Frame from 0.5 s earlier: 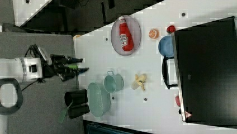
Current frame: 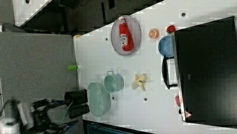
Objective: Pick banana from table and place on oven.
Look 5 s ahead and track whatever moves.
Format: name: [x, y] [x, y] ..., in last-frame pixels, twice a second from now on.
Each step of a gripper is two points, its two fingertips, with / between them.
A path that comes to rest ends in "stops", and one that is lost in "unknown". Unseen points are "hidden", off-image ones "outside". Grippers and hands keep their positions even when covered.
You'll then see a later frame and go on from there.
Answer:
peeled plush banana: [140, 82] [140, 82] [140, 82] [140, 82] [138, 79] [136, 76] [135, 73] [116, 78] [84, 84] [106, 84] [153, 81]
black robot gripper: [70, 101]/[78, 121] [88, 92]/[96, 109] [105, 82]/[114, 96] [123, 73]/[131, 83] [126, 73]/[133, 82] [129, 74]/[135, 80] [132, 75]/[136, 79] [113, 78]/[118, 83] [82, 87]/[89, 91] [103, 88]/[111, 93] [150, 86]/[158, 91]

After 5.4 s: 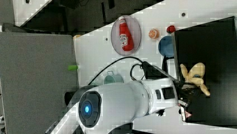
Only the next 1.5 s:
peeled plush banana: [194, 78] [195, 76] [197, 73] [198, 70]
black robot gripper: [191, 84]/[200, 90] [164, 83]/[175, 91] [136, 81]/[151, 93] [109, 80]/[127, 94]

